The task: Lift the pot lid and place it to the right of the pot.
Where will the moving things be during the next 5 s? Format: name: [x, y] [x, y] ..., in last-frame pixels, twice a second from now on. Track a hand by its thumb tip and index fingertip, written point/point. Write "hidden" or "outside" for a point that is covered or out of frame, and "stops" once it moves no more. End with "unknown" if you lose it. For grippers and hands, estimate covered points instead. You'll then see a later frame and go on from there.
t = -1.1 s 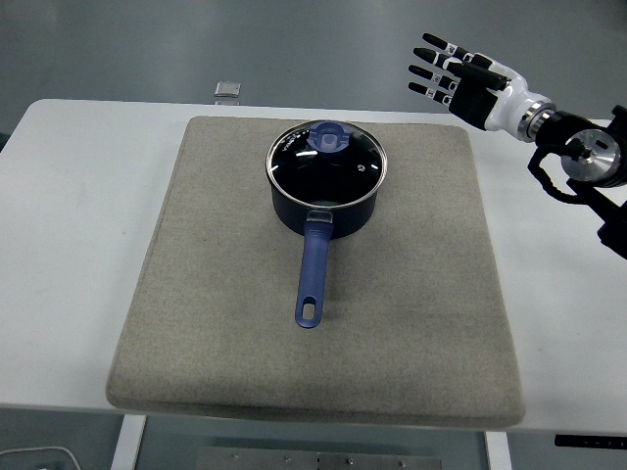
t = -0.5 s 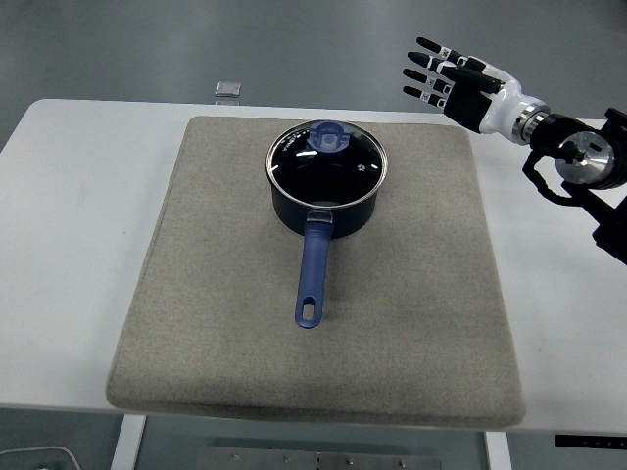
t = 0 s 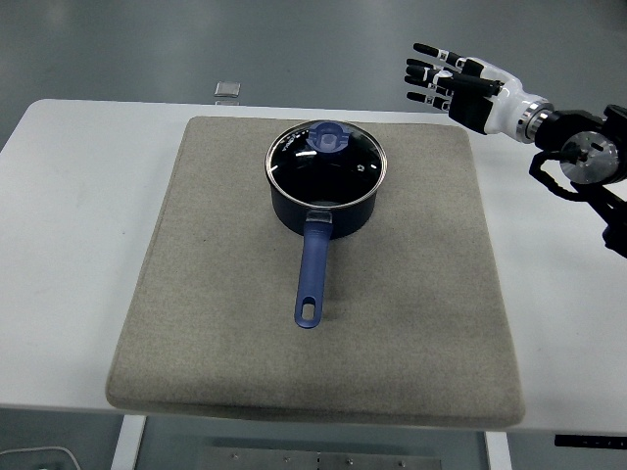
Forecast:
glass lid with blue knob: [326, 164] [326, 164] [326, 164] [326, 164] [326, 164] [326, 164] [325, 162] [324, 158] [350, 140] [406, 121] [434, 143]
black and white robot hand: [409, 70]/[415, 46] [389, 72]/[391, 28] [344, 93]/[335, 34] [341, 138]/[311, 83] [338, 161]/[294, 113] [345, 165]/[304, 126] [342, 156]/[306, 127] [341, 152]/[304, 123] [366, 133]/[332, 103] [422, 116]/[389, 87] [448, 138]/[420, 108]

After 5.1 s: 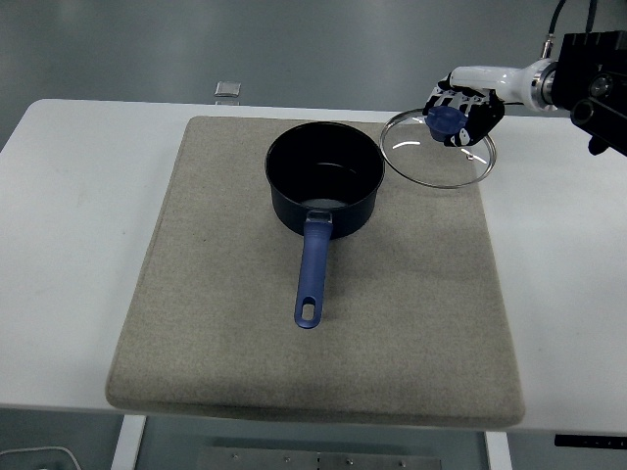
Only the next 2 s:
glass lid with blue knob: [438, 148] [443, 182] [436, 189] stops
black and white robot hand: [452, 143]/[424, 113] [456, 178]/[432, 148] [451, 171]/[428, 118] [431, 107]/[429, 65] [442, 78]/[428, 46]

